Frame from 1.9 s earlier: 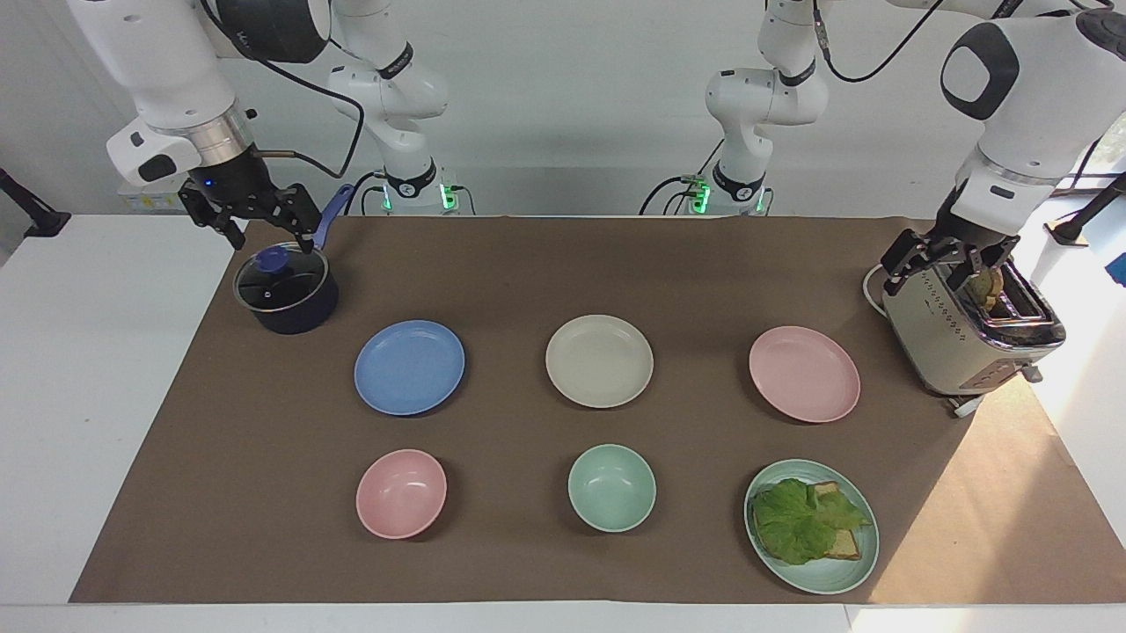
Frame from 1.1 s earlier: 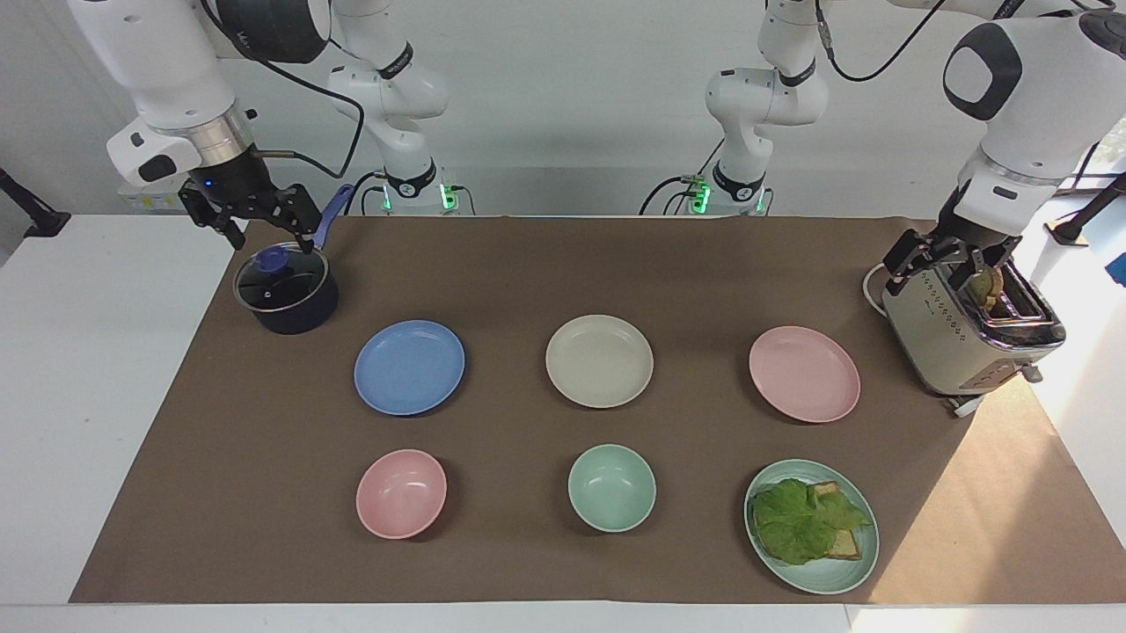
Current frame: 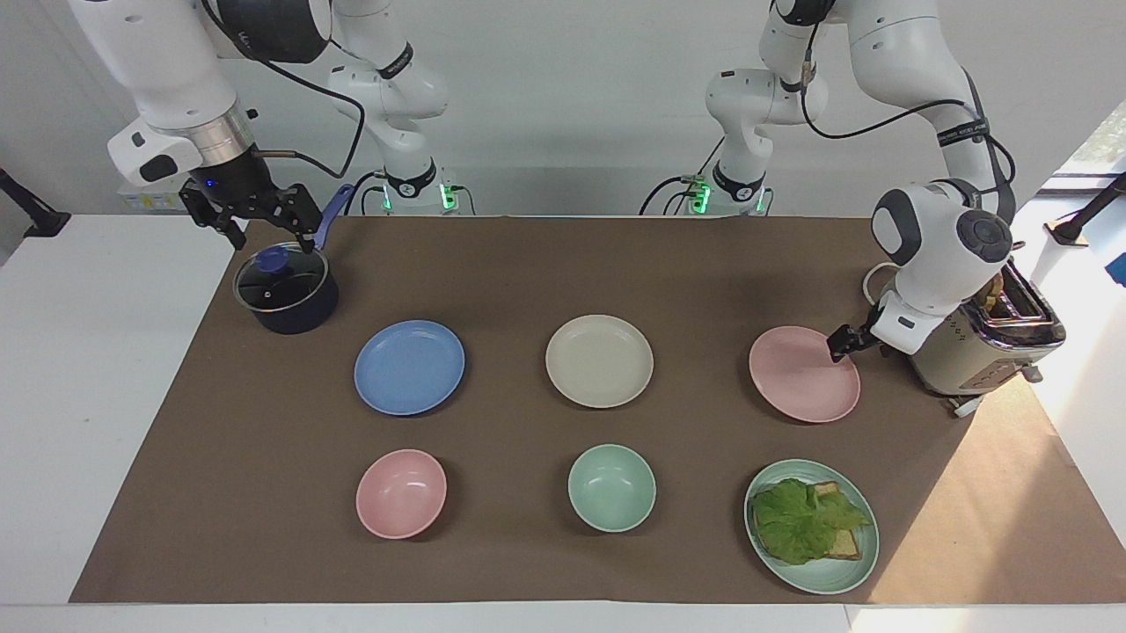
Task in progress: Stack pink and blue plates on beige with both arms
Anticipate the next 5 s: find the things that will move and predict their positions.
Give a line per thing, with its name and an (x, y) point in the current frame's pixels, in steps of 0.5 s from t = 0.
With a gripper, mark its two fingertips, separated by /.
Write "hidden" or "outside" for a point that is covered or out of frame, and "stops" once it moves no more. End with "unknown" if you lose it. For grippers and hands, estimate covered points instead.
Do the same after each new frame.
pink plate: (804, 375) (804, 375) (800, 375) (779, 351) (694, 335) (619, 349) (600, 359) stops
robot's left gripper: (837, 357)/(882, 352) (824, 350)/(866, 345) (826, 352)/(844, 349) (831, 338)/(833, 337) (751, 323)/(753, 323) (659, 337)/(661, 337) (667, 347)/(701, 344) (798, 342)/(846, 338) (878, 288)/(935, 284) stops
robot's right gripper: (243, 244)/(307, 249) (243, 244)/(307, 249) (243, 244)/(307, 249) (243, 244)/(307, 249) (242, 244)/(307, 248) (243, 244)/(307, 248) (243, 244)/(307, 248) (243, 243)/(307, 248) (244, 245)/(308, 249) (241, 276)/(300, 282) (285, 331)/(337, 335)

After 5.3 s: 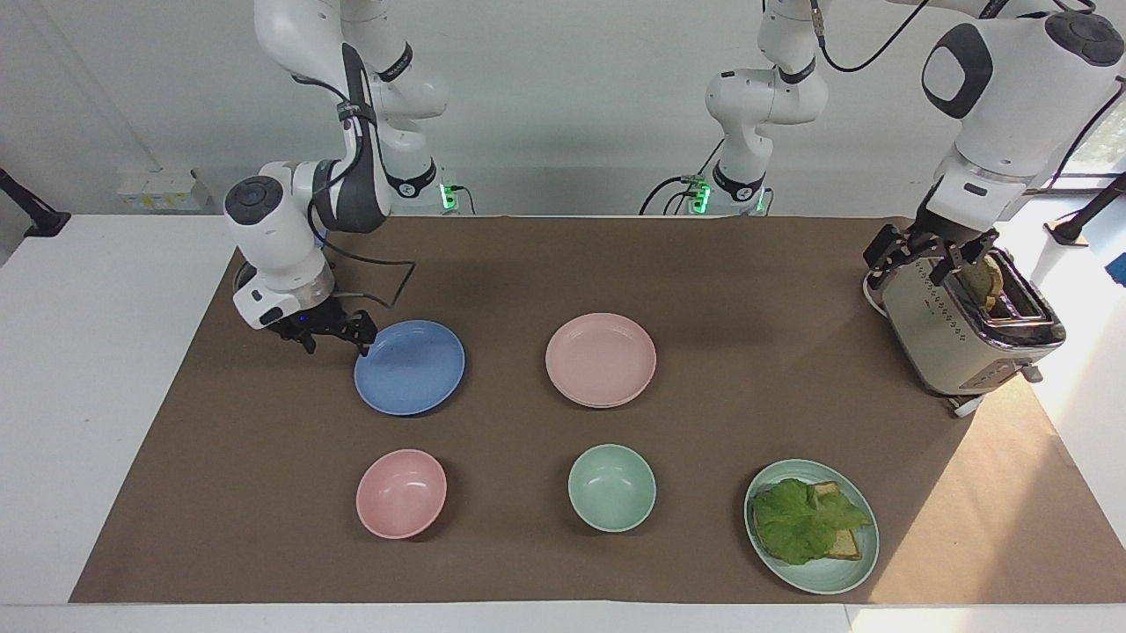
blue plate: (408, 368) (408, 368) (412, 369) (432, 364) (511, 353) (579, 354) (600, 357) stops
robot's right gripper: (314, 351)/(363, 353) (340, 361)/(379, 361) (363, 365)/(367, 365) (372, 362)/(374, 362) (459, 347)/(461, 347) (535, 345)/(536, 345) (545, 354)/(547, 354) (546, 352)/(555, 352) (526, 343)/(568, 345) (405, 333)/(455, 342) (302, 306)/(355, 316)

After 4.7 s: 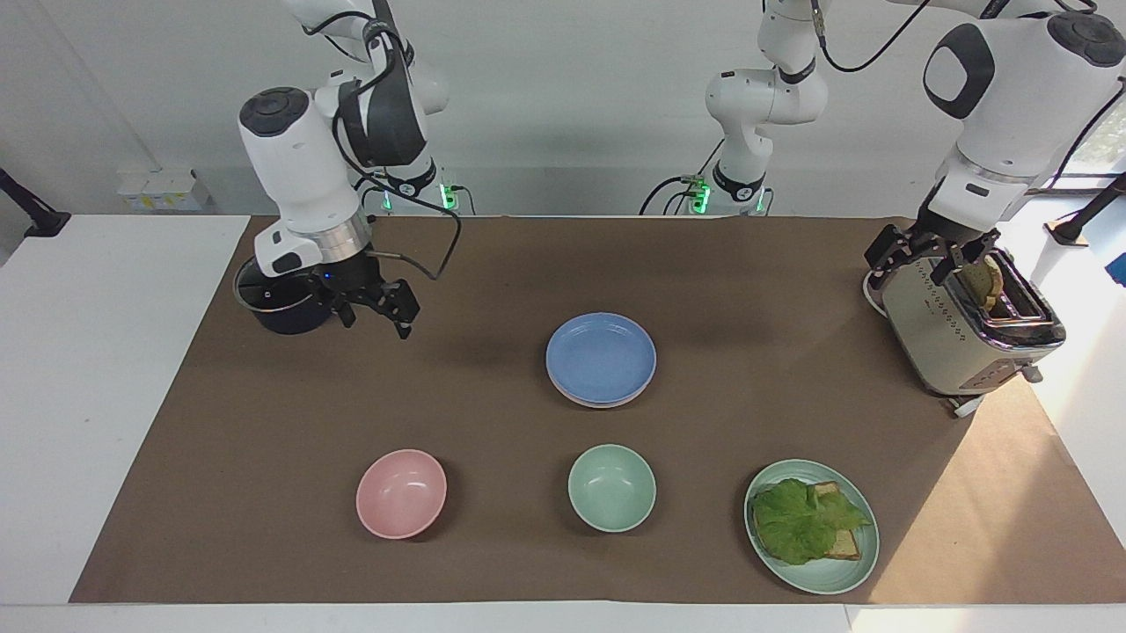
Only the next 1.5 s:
robot's right gripper: (354, 324)/(405, 334) (247, 265)/(307, 276) (242, 236)/(304, 245) (247, 231)/(310, 239)

